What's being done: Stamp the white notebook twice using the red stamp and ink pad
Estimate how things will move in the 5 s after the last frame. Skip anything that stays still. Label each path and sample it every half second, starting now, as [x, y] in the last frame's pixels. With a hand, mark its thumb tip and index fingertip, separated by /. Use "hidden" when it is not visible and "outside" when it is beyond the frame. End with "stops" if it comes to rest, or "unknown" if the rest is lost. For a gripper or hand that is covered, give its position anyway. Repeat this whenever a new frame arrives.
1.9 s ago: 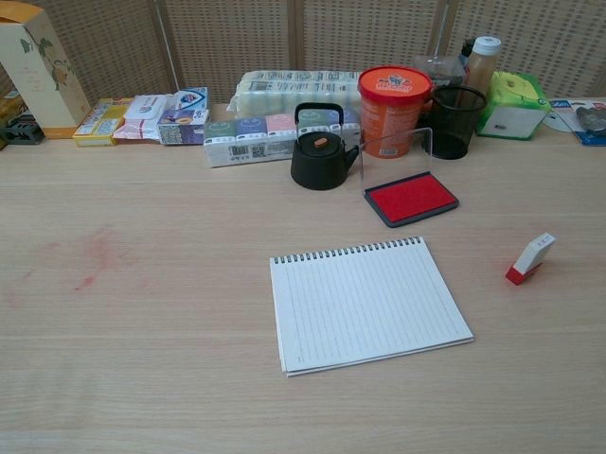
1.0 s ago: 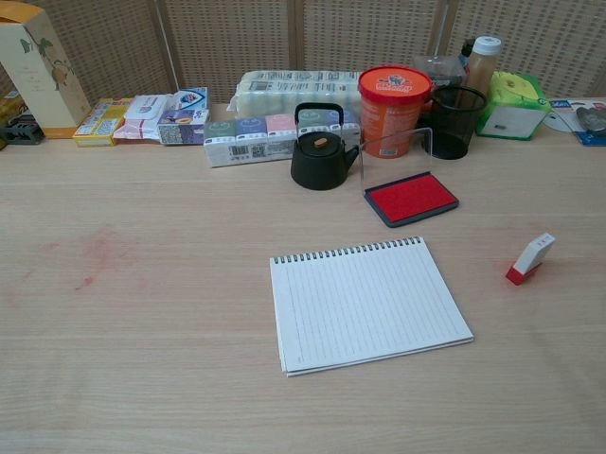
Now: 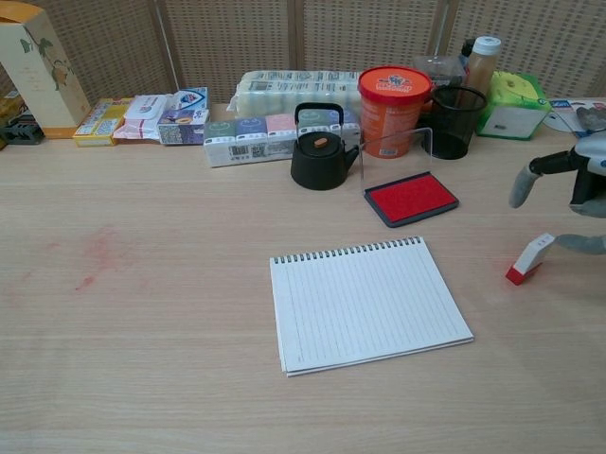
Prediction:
red and white stamp: [530, 259] [530, 259] [530, 259] [527, 258] [523, 256] [523, 255] [523, 255] [522, 253] [501, 228] [457, 191] [422, 169]
grey robot hand: [557, 240]/[514, 205] [553, 257]/[511, 228] [548, 256]/[510, 228] [535, 254]/[500, 226] [523, 248]/[493, 218] [528, 254]/[500, 225] [532, 253]/[517, 237] [530, 249]/[521, 239] [511, 224]/[501, 213] [463, 185]/[453, 175] [427, 162]/[416, 152]

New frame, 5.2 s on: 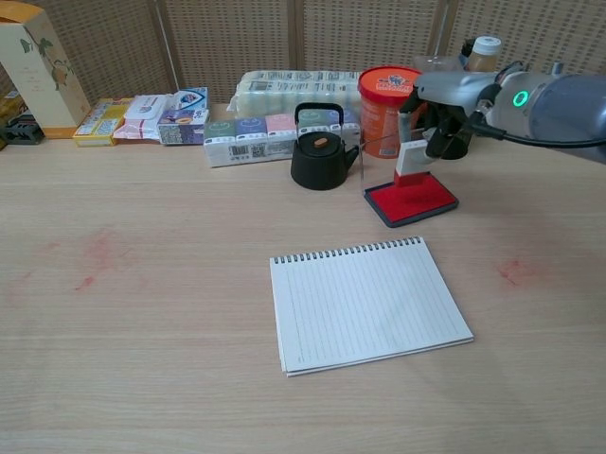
red and white stamp: [411, 164] [397, 173] [400, 183] [401, 180] [401, 162] [429, 191] [441, 225] [424, 234] [397, 243] [389, 251] [391, 253]
grey robot hand: [417, 157]/[406, 147] [400, 167]/[391, 157] [402, 178]/[394, 168] [405, 175]/[396, 164] [408, 155]/[394, 142] [433, 185]/[420, 171] [445, 221]/[432, 206] [429, 229]/[416, 215] [401, 237]/[389, 224] [393, 248]/[382, 233] [397, 256]/[385, 239]

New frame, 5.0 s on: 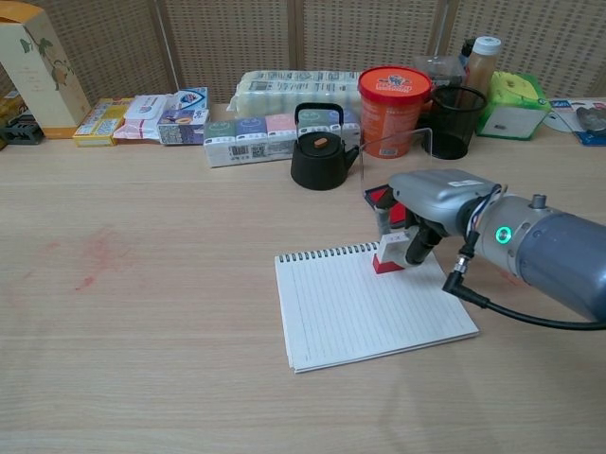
red and white stamp: [391, 253] [391, 250] [393, 254] [391, 254] [394, 241] [409, 258] [416, 273] [415, 278] [415, 276] [414, 266] [438, 217]
grey robot hand: [397, 256]/[385, 239] [397, 254]/[386, 237] [398, 257]/[387, 240] [398, 253]/[383, 235] [399, 241]/[384, 220] [414, 259]/[401, 239] [420, 273]/[408, 255] [421, 280]/[410, 262] [420, 278]/[408, 260] [420, 268]/[407, 248] [445, 218]/[432, 198]

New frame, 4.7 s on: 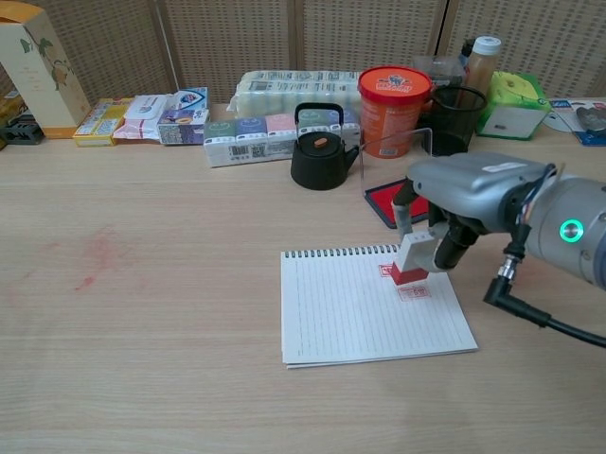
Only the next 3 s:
red and white stamp: [413, 258] [455, 189] [533, 177] [548, 210] [547, 219] stops
grey robot hand: [420, 260]/[406, 239] [461, 189]/[449, 170] [541, 176]/[531, 160] [556, 207]/[547, 194] [552, 211]/[535, 186] [548, 208]/[524, 169] outside

